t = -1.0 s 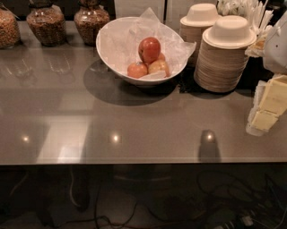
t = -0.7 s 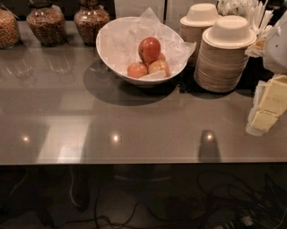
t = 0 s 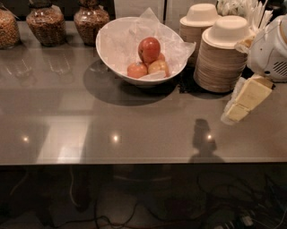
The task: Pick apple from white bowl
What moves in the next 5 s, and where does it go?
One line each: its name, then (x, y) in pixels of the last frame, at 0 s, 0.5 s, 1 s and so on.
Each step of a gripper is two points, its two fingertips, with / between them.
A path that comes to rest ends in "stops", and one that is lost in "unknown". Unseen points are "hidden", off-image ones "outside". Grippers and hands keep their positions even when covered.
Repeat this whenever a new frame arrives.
robot gripper: (226, 120)/(236, 47) (207, 102)/(231, 32) (191, 85)/(222, 19) (178, 70)/(208, 9) (167, 63)/(192, 5) (158, 59)/(179, 6) (152, 61)/(170, 12) (146, 63)/(163, 18) (142, 65)/(159, 23) (141, 65)/(155, 30) (141, 64)/(152, 36)

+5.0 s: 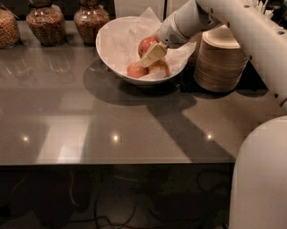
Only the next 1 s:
red apple: (149, 50) (152, 49) (159, 48)
robot gripper: (141, 64)/(152, 36) (147, 61)/(154, 38) (156, 61)/(162, 37)

